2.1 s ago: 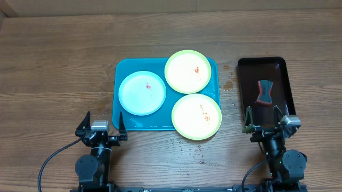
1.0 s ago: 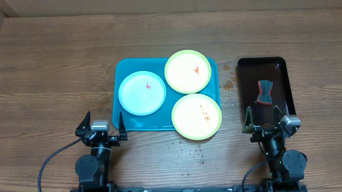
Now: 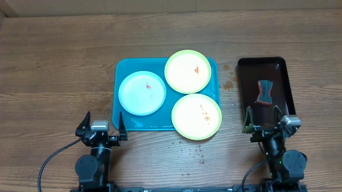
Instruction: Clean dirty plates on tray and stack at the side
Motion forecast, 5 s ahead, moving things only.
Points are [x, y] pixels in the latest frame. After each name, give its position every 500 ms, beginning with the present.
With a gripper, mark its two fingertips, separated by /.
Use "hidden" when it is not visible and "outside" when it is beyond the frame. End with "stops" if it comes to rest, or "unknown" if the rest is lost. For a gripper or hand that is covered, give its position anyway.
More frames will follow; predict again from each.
robot's left gripper: [90, 113]/[120, 113] [90, 113]/[120, 113] [90, 111]/[119, 111] [86, 105]/[118, 106] [88, 85]/[118, 83] [109, 96]/[125, 89] [113, 98]/[124, 93] [119, 100]/[127, 97] [119, 101]/[125, 99] [122, 93]/[122, 93] [122, 97]/[122, 97]
robot's right gripper: [249, 108]/[274, 107] [249, 107]/[274, 107] [247, 109]/[271, 107] [252, 94]/[279, 95] [260, 69]/[287, 79] [255, 70]/[281, 80] [255, 70]/[281, 80] [255, 70]/[281, 80] [255, 71]/[281, 81] [258, 71]/[280, 79] [259, 80]/[275, 84]

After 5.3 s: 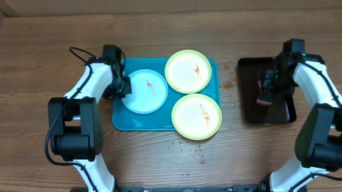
red and dark green sponge: [265, 92] [253, 87] [230, 77] [208, 67] [172, 82] [158, 88] [152, 92] [158, 90] [157, 91] [154, 94] [150, 97]
robot's right gripper: [261, 87]/[275, 91] [264, 90]/[270, 93] [268, 92]/[268, 93] [218, 62]/[218, 62] [165, 80]/[165, 80] [156, 92]/[156, 92] [150, 90]/[150, 90] [156, 93]/[156, 93] [156, 87]/[156, 87] [149, 92]/[149, 92] [159, 86]/[159, 86]

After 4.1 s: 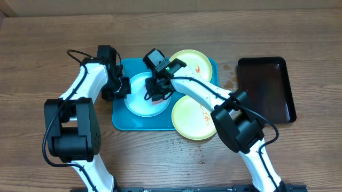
light blue plate: [148, 94] [148, 94] [148, 94] [148, 94] [146, 92] [143, 81] [143, 74] [148, 74] [131, 68] [131, 58] [128, 62]
red and dark green sponge: [156, 92] [153, 95] [149, 97] [146, 100] [168, 59] [190, 47] [202, 48] [228, 43] stops
robot's left gripper: [125, 97]/[125, 97] [125, 97]/[125, 97] [125, 97]/[125, 97] [125, 96]/[125, 96] [124, 95]/[124, 95] [119, 77]/[119, 77] [118, 73]/[118, 73] [122, 72]/[122, 72] [110, 69]/[110, 69] [117, 60]/[117, 60] [121, 61]/[121, 61]
robot's right gripper: [154, 92]/[154, 92] [152, 86]/[152, 86] [158, 91]/[158, 91] [145, 98]/[146, 98] [168, 51]/[168, 51] [188, 49]/[188, 49] [206, 47]/[206, 47] [227, 42]/[227, 42] stops

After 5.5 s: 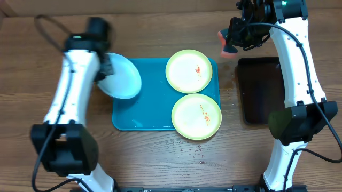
light blue plate: [119, 76] [88, 81] [83, 91] stops
yellow plate: [189, 71] [189, 71] [189, 71] [189, 71] [189, 71] [191, 72] [175, 76] [157, 81] [155, 84] stops
red and dark green sponge: [228, 43] [228, 44] [228, 45] [228, 45] [228, 45] [228, 45] [215, 45] [189, 57] [170, 78] [168, 82] [168, 81]
robot's left gripper: [95, 77]/[95, 77] [60, 97]/[60, 97] [60, 107]/[68, 100] [109, 68]/[121, 64] [161, 73]/[173, 73] [166, 75]/[172, 74] [154, 74]/[154, 74] [133, 89]/[133, 89] stops
robot's right gripper: [227, 43]/[227, 43] [227, 44]/[227, 44] [227, 44]/[227, 44] [227, 44]/[227, 44] [227, 44]/[227, 44] [227, 44]/[227, 44] [222, 41]/[222, 41] [179, 59]/[179, 59] [167, 74]/[167, 74] [164, 81]/[164, 81] [161, 90]/[161, 90]

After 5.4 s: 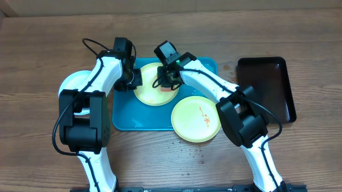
yellow plate: [156, 84] [156, 84] [157, 84] [157, 84] [154, 83] [142, 77] [132, 71] [127, 53] [128, 51] [109, 72] [73, 91]
red and dark green sponge: [167, 81] [154, 83] [169, 86] [162, 90] [163, 84] [196, 43] [205, 42] [205, 43] [205, 43] stops
robot's left gripper: [135, 87]/[135, 87] [135, 87]/[135, 87] [135, 87]/[135, 87] [135, 87]/[135, 87] [135, 87]/[135, 87] [120, 77]/[120, 77] [107, 67]/[107, 67] [113, 56]/[113, 56] [114, 56]/[114, 56] [81, 78]/[81, 78] [55, 106]/[55, 106]
robot's right gripper: [167, 79]/[167, 79] [152, 83]/[152, 83] [169, 84]/[169, 84] [159, 76]/[159, 76] [159, 91]/[159, 91] [195, 43]/[195, 43] [204, 41]/[204, 41] [204, 42]/[204, 42] [204, 43]/[204, 43] stops

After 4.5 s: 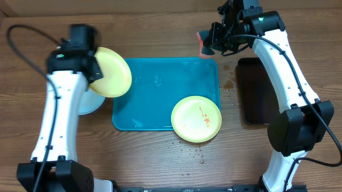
yellow plate: [109, 72] [73, 91] [81, 92] stops
yellow plate: [196, 119] [196, 119] [196, 119] [196, 119] [196, 119] [196, 119] [196, 119] [190, 116] [175, 93] [168, 86] [170, 91]
red and dark green sponge: [205, 44] [206, 46] [206, 47] [206, 47] [206, 47] [206, 49] [207, 50] [207, 52] [203, 53] [197, 55] [187, 57]
robot's left gripper: [81, 78]/[81, 78] [55, 106]/[55, 106] [56, 109]/[62, 102] [97, 88]/[106, 84] [153, 97]/[166, 96] [167, 111]/[179, 111] [166, 118]/[173, 118] [166, 113]/[166, 113] [151, 90]/[151, 90] [139, 89]/[148, 90] [147, 95]/[148, 95]
robot's right gripper: [205, 44]/[205, 44] [205, 45]/[205, 45] [205, 47]/[205, 47] [205, 47]/[205, 47] [205, 47]/[205, 47] [206, 48]/[206, 48] [206, 49]/[206, 49] [206, 51]/[206, 51] [203, 52]/[203, 52] [195, 54]/[195, 54] [186, 55]/[186, 55]

